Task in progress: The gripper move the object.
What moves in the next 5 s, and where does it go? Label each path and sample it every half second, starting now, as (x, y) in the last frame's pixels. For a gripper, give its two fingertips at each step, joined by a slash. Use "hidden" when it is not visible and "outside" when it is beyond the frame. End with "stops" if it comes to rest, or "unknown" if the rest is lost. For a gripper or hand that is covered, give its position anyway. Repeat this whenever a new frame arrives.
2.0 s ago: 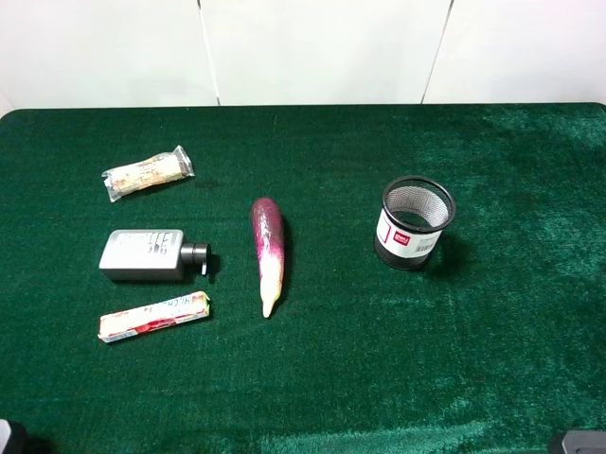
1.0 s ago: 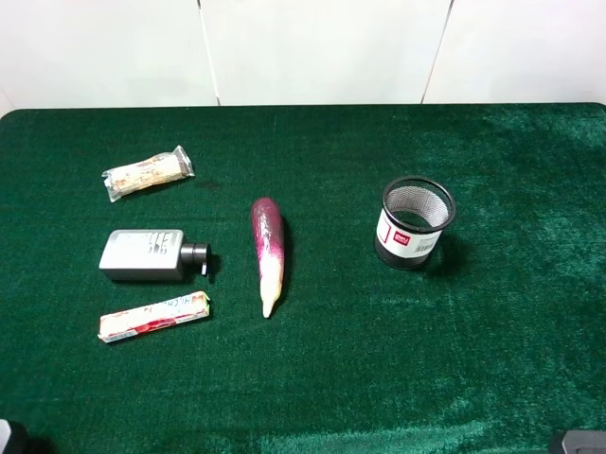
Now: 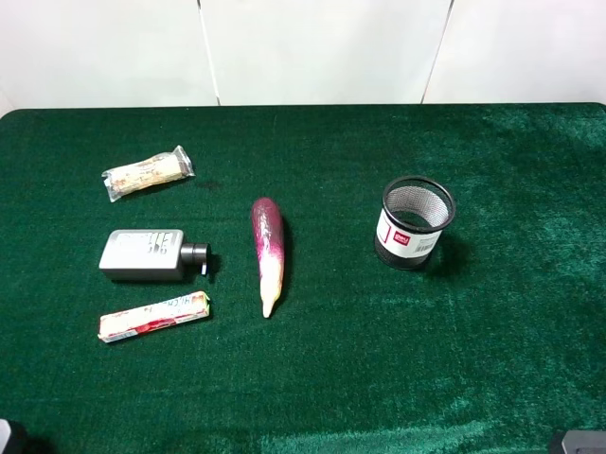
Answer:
purple and white eggplant: (268, 253) (268, 253) (268, 253) (268, 253) (268, 253) (269, 253) (272, 252) (276, 252) (281, 244) (287, 231) (330, 180)
black robot gripper: outside (489, 94)/(557, 77) (361, 94)/(446, 64) (290, 134)/(363, 101) (273, 180)/(336, 152) (256, 226)/(308, 204) (257, 242)/(300, 222) (260, 254)/(295, 235) (263, 250)/(294, 231) (265, 237)/(296, 217) (300, 190)/(338, 166)

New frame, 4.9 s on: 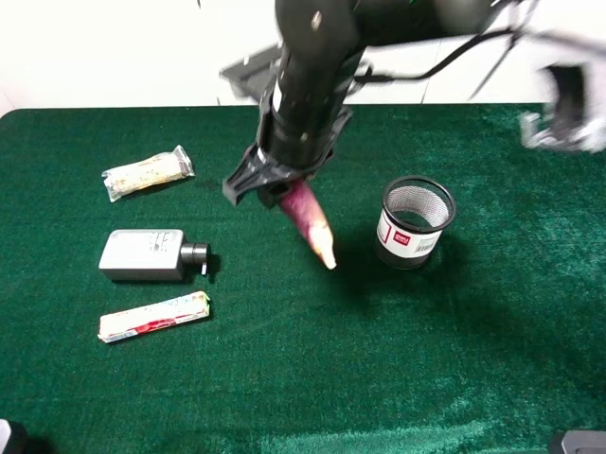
purple and white eggplant: (297, 198) (434, 123) (553, 75) (604, 69) (600, 131) (575, 175) (546, 198) (540, 208) (534, 214) (529, 218) (529, 218)
black robot gripper: (270, 207)/(305, 185) (397, 134)/(445, 106) (519, 86)/(560, 58) (602, 91)/(604, 66) (570, 134)/(604, 114) (545, 176)/(582, 160) (523, 198)/(555, 183) (516, 211)/(548, 195) (509, 215)/(553, 197) (504, 217)/(559, 197) outside

